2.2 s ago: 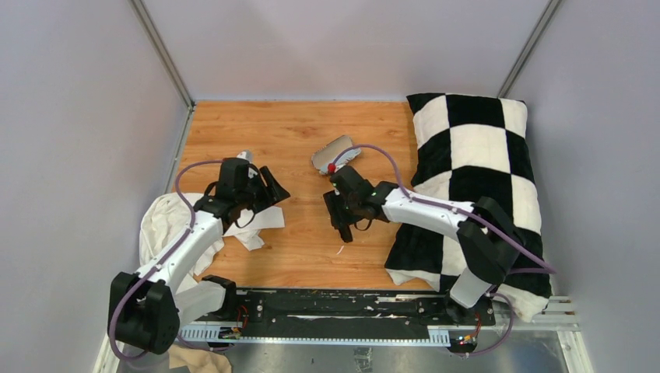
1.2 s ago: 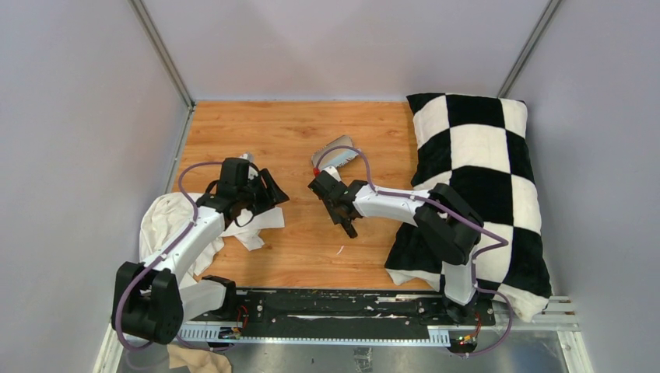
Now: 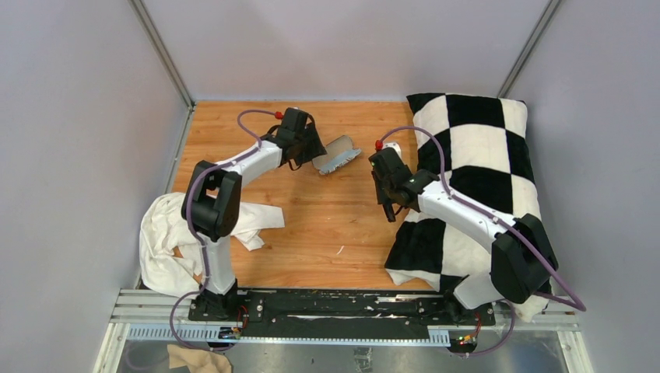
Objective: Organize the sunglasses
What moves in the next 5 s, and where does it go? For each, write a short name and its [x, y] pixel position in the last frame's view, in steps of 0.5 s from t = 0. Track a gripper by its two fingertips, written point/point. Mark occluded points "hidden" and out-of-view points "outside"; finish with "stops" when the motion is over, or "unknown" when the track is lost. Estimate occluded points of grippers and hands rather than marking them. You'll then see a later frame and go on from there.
black sunglasses: [387, 204] [387, 204] [386, 205] [385, 206] [385, 206] [385, 207] [386, 207] [386, 204] [384, 201] [371, 197] [362, 196]
patterned glasses case: [336, 155] [338, 156] [338, 156] [338, 156] [339, 155] [341, 154] [347, 155] [350, 166] [350, 186] [349, 191] [351, 192]
robot's left gripper: [312, 158]/[325, 152] [308, 161]/[320, 157] [306, 164]/[324, 158] [316, 176]/[328, 163] [326, 166]/[332, 154] [329, 163]/[334, 155] [333, 160]/[336, 155] [340, 163]/[342, 160] [338, 191]/[340, 189] [328, 199]/[336, 196] [328, 196]/[337, 192]
robot's right gripper: [382, 195]/[388, 194] [382, 196]/[389, 195] [381, 196]/[388, 195] [380, 198]/[386, 197] [379, 198]/[386, 197] [380, 199]/[386, 197] [380, 198]/[387, 197] [382, 196]/[388, 195] [380, 193]/[386, 192] [367, 187]/[373, 185] [355, 189]/[360, 187]

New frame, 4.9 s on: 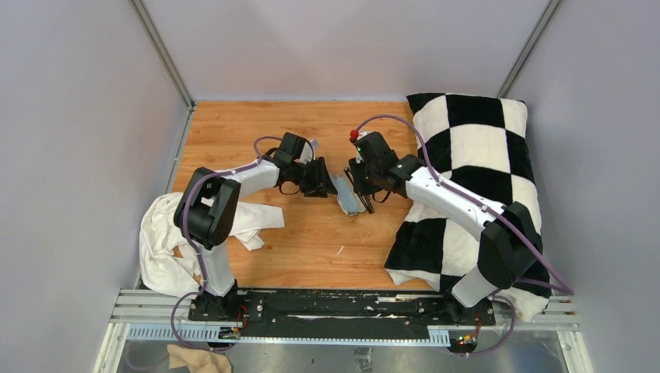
black sunglasses: [363, 197] [355, 194] [352, 195] [349, 197] [347, 197] [346, 197] stops
robot's left gripper: [328, 196]/[337, 192] [327, 189]/[335, 186] [316, 193]/[324, 189] [317, 196]/[324, 192] [317, 200]/[324, 197] stops
robot's right gripper: [356, 190]/[362, 188] [348, 187]/[354, 185] [346, 192]/[351, 190] [344, 194]/[349, 192] [338, 196]/[349, 192] [338, 192]/[350, 188] [340, 190]/[348, 188] [343, 193]/[345, 192] [341, 191]/[343, 191] [339, 189]/[340, 188] [336, 188]/[340, 187]

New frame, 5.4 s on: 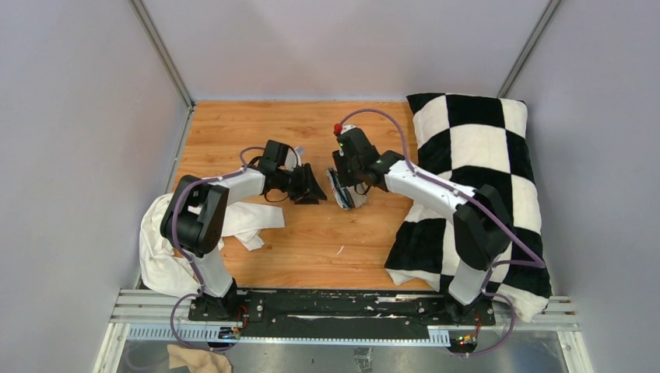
patterned glasses case: [347, 188] [346, 186] [345, 185] [344, 184] [344, 184] [343, 184] [343, 187] [341, 190] [334, 191] [330, 194] [327, 194]
robot's left gripper: [320, 202]/[327, 198] [324, 186]/[330, 182] [327, 187]/[332, 183] [330, 186]/[333, 184] [330, 186]/[332, 184] [331, 185]/[333, 184] [333, 191]/[335, 190] [334, 191]/[336, 190] [327, 186]/[333, 184] [316, 181]/[330, 178] [306, 171]/[319, 169]
robot's right gripper: [341, 179]/[347, 177] [359, 178]/[368, 178] [357, 179]/[363, 180] [357, 180]/[359, 181] [356, 181]/[358, 181] [351, 180]/[354, 180] [325, 192]/[327, 192] [329, 185]/[332, 186] [347, 179]/[360, 181] [344, 184]/[356, 186] [345, 189]/[346, 189]

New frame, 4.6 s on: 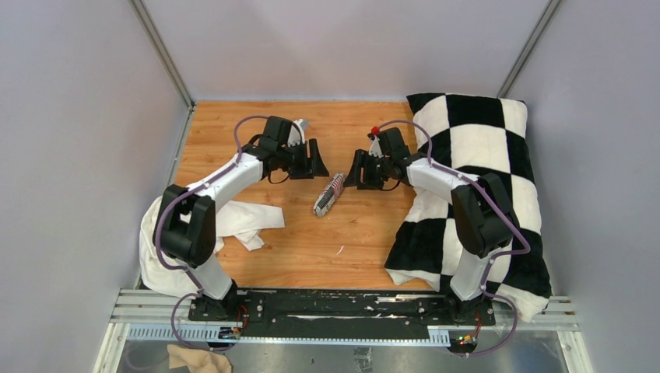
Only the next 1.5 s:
patterned glasses case: [329, 195] [326, 194] [313, 186] [313, 185]
robot's left gripper: [314, 176]/[328, 174] [301, 172]/[315, 169] [298, 184]/[312, 182] [294, 170]/[308, 169]
robot's right gripper: [344, 185]/[357, 187] [339, 192]/[339, 192] [319, 185]/[320, 185] [340, 155]/[355, 153]

